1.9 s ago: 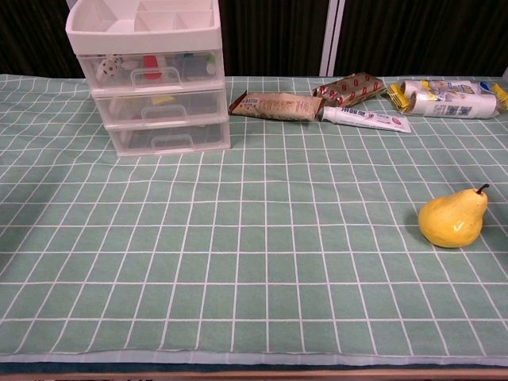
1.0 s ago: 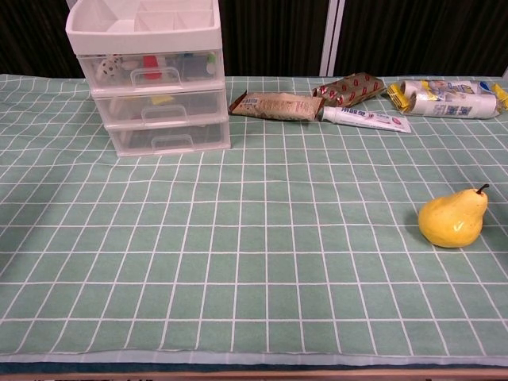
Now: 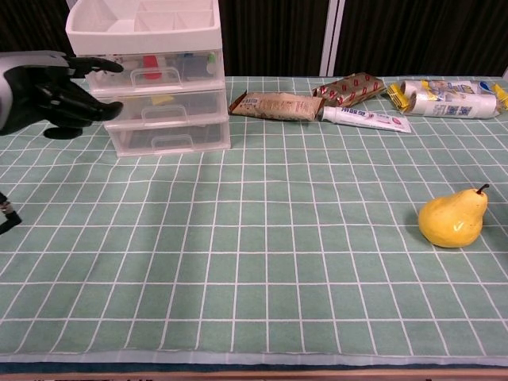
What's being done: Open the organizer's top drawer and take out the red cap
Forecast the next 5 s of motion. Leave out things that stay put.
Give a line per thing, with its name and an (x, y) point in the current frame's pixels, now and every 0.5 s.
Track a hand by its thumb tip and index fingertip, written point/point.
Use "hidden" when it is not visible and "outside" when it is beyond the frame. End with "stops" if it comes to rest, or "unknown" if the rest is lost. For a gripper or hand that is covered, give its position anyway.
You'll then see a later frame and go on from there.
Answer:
white plastic drawer organizer: (157, 73) (157, 73) (157, 73) (160, 72) (165, 75) stops
clear plastic drawer: (154, 62) (154, 62) (154, 62) (156, 61) (162, 63) (167, 67) stops
red cap: (151, 67) (151, 67) (151, 67) (153, 66) (160, 69) (164, 72) stops
five-fingered robot hand: (122, 69)/(121, 106) (151, 80)/(157, 112) (170, 84)/(182, 114) (180, 83)/(195, 113) (191, 86)/(200, 111) (197, 90)/(203, 114) (200, 96)/(202, 119) (194, 93)/(187, 122) (175, 72)/(157, 107) (142, 50)/(123, 82) (127, 61)/(108, 86)

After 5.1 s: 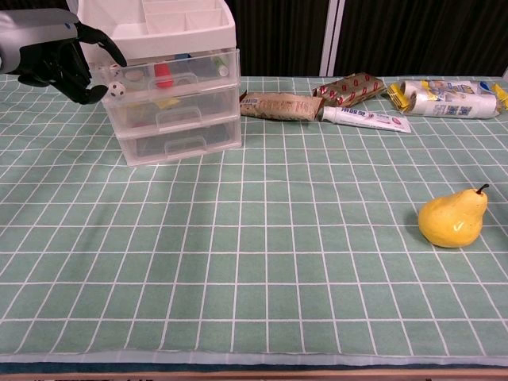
clear plastic drawer: (167, 69) (167, 72) (172, 77) (177, 82) (181, 86) (185, 90) (192, 96) (199, 101) stops
red cap: (163, 75) (164, 77) (169, 81) (175, 85) (182, 89) (192, 94) (201, 100) (211, 105) stops
five-fingered robot hand: (125, 65)/(106, 88) (124, 80)/(106, 96) (137, 85)/(120, 99) (151, 89)/(133, 102) (164, 94)/(146, 107) (181, 97)/(161, 111) (195, 102)/(175, 116) (209, 107)/(189, 121) (221, 98)/(198, 114) (233, 47)/(206, 83) (240, 46)/(215, 76)

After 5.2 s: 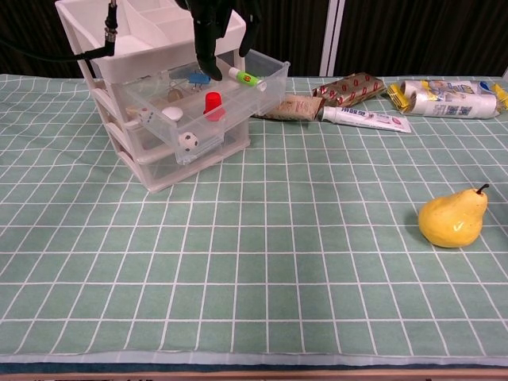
red cap: (214, 106) (214, 106) (214, 106) (214, 106) (214, 106) (223, 83) (233, 18) hidden (49, 130) (77, 200) (95, 217)
five-fingered robot hand: (242, 56)/(220, 79) (233, 76)/(210, 95) (229, 88)/(210, 104) (225, 94)/(207, 110) (221, 96)/(206, 107) (229, 72)/(214, 83) (237, 5)/(223, 18) outside (52, 117)/(34, 132) (80, 189)/(65, 202) (97, 199)/(79, 219)

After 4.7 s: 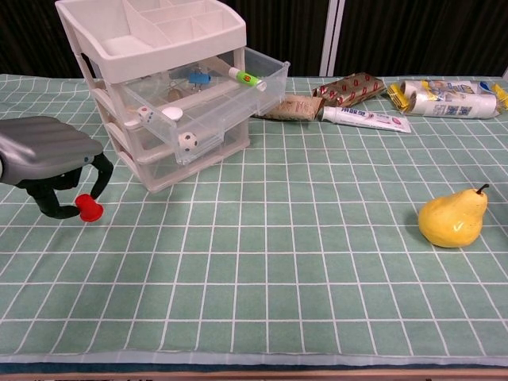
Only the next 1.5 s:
red cap: (89, 208) (99, 223) (102, 227) (102, 227)
five-fingered robot hand: (93, 198)/(79, 211) (100, 200)/(80, 224) (105, 153)/(77, 192) outside

